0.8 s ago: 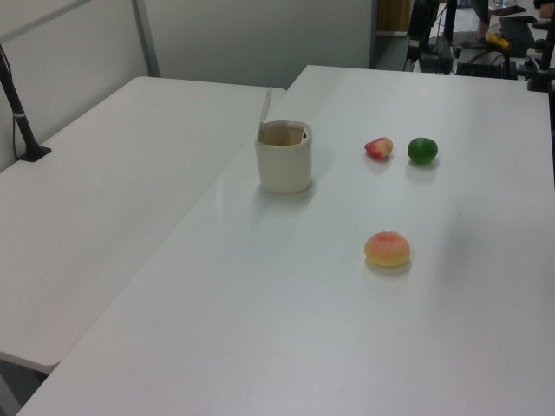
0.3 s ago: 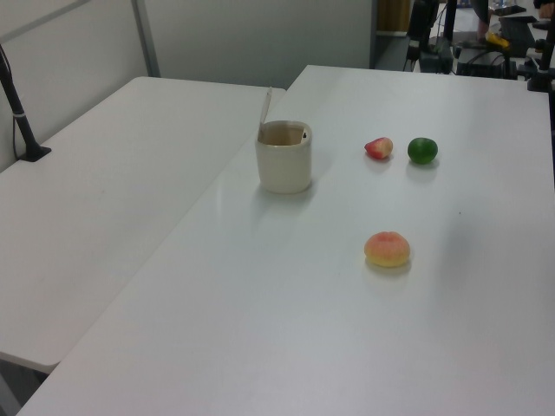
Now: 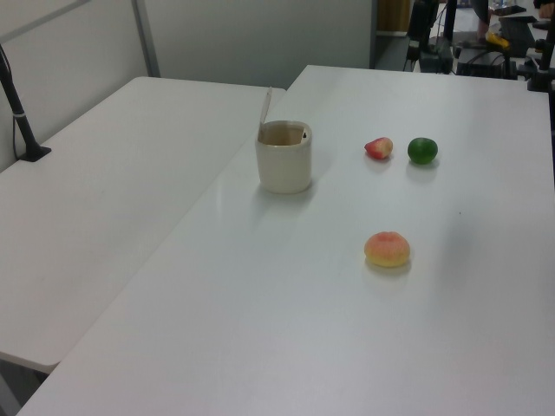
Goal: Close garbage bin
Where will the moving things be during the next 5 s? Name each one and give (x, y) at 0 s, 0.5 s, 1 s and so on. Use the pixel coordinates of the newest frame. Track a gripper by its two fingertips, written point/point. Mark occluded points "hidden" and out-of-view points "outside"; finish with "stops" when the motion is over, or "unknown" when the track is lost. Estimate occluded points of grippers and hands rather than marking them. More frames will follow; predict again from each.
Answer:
gripper: (421, 48)/(412, 59) (414, 53)/(410, 61) (412, 58)/(411, 61) (409, 63)/(409, 63) (387, 62)/(387, 62) (342, 51)/(342, 51) (305, 45)/(305, 45) (279, 49)/(278, 49) (262, 73)/(262, 73) (261, 85)/(261, 85) (266, 94)/(266, 94)

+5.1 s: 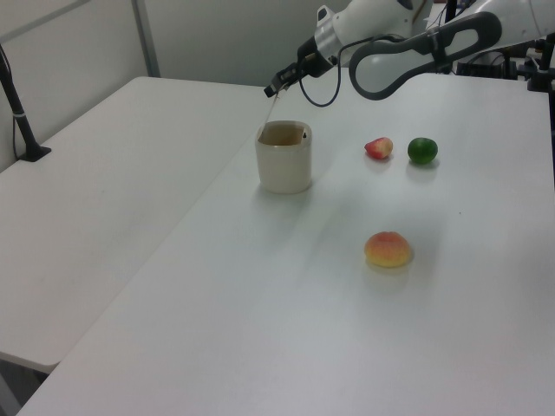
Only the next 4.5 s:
gripper: (268, 93)/(268, 93) (281, 109)/(281, 109) (292, 125)/(292, 125) (295, 130)/(295, 130) (295, 131)/(295, 131) (303, 124)/(303, 124) (326, 107)/(323, 108) (389, 75)/(374, 83) (442, 41)/(425, 48) (433, 45)/(420, 54)

